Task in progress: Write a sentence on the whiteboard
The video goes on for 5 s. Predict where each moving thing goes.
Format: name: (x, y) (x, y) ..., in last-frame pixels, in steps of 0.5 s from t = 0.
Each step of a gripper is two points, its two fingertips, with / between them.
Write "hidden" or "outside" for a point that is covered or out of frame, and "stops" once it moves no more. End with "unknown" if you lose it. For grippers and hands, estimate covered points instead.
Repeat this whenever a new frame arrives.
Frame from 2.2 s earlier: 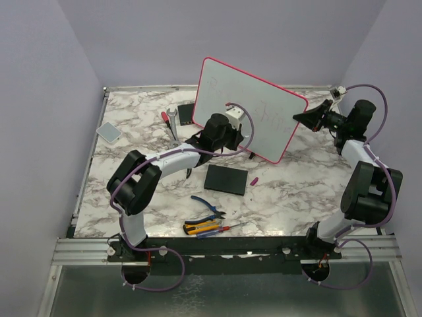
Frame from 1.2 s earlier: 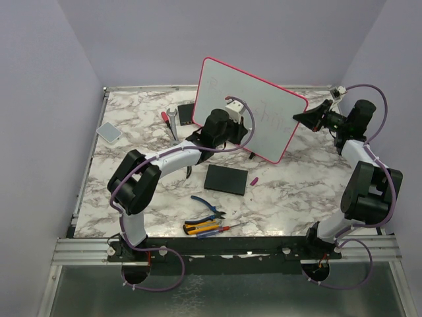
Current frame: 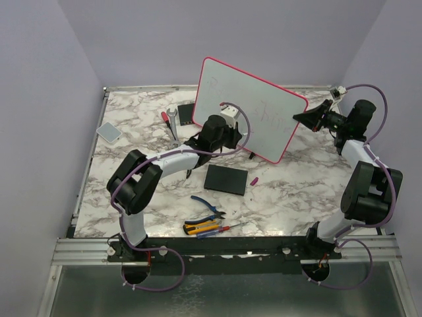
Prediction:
robot's left gripper: (239, 134)/(240, 135) (238, 135)/(238, 136) (243, 132)/(244, 132) (245, 136)/(246, 136) (242, 136)/(243, 136) (237, 135)/(238, 135) (237, 135)/(238, 136) (242, 135)/(243, 136) (242, 139)/(243, 139) (236, 144)/(237, 144) (235, 142)/(236, 143)

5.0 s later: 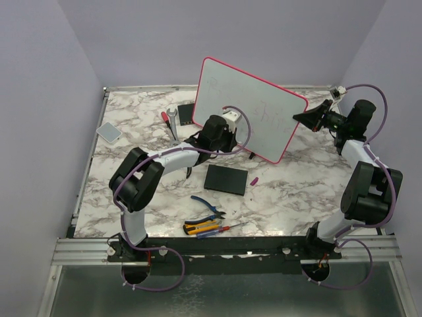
white marker pen: (234, 142) (235, 140) (239, 140) (243, 138) (244, 137) (246, 136) (244, 132) (242, 127) (250, 127) (252, 129) (255, 130)
robot's left gripper: (235, 142)/(236, 143) (237, 141)/(238, 141) (240, 140)/(241, 141) (244, 138)/(244, 138) (245, 136)/(246, 136) (246, 134)/(247, 134) (246, 133)/(247, 133) (243, 125)/(244, 126) (252, 126)/(253, 126) (257, 128)/(258, 129) (255, 128)/(256, 129)

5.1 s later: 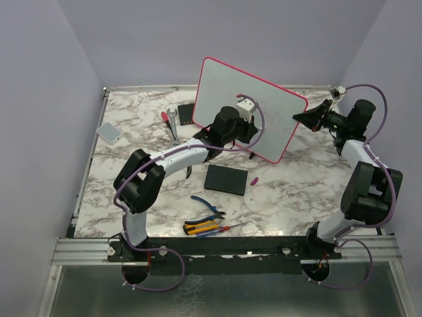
white marker pen: (255, 130) (246, 140) (245, 144) (250, 144) (253, 146) (251, 149) (253, 143) (257, 138) (260, 141) (267, 144) (266, 142)
robot's left gripper: (255, 128)/(256, 129) (246, 143)/(247, 144) (245, 144)/(246, 145) (251, 139)/(252, 140) (254, 144)/(255, 145) (251, 148)/(252, 149) (254, 143)/(255, 143) (259, 137)/(260, 137) (260, 138)/(261, 139) (267, 142)/(268, 143) (265, 141)/(266, 141)

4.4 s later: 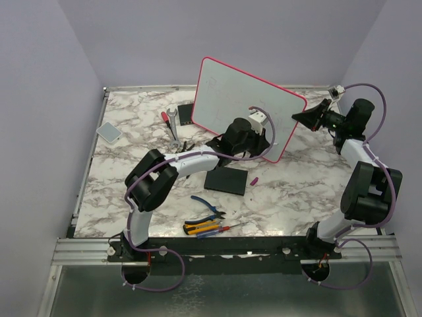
white marker pen: (267, 145) (266, 142) (265, 140) (261, 143) (257, 149) (258, 151) (256, 155) (260, 157) stops
robot's left gripper: (267, 142)/(268, 143) (266, 142)/(267, 142) (265, 138)/(266, 139) (262, 141)/(263, 142) (257, 148)/(258, 149) (258, 149)/(259, 150) (257, 155)/(257, 156) (263, 159)/(264, 160) (264, 157)/(265, 157) stops

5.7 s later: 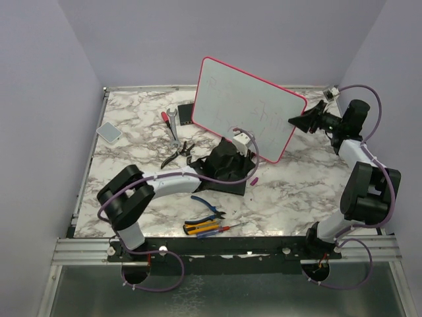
white marker pen: (253, 164) (225, 147) (198, 131) (191, 134) (186, 140) stops
robot's left gripper: (253, 164)/(254, 164) (230, 151)/(231, 152) (199, 129)/(200, 129) (190, 134)/(192, 134) (189, 136)/(190, 137) stops
robot's right gripper: (289, 120)/(292, 117) (287, 123)/(293, 118) (294, 120)/(304, 115) (311, 119)/(323, 122) (293, 167)/(302, 174) (254, 184)/(274, 191) (251, 178)/(272, 187) (250, 181)/(272, 188) (259, 186)/(278, 192) (264, 184)/(280, 189) (256, 186)/(269, 189)

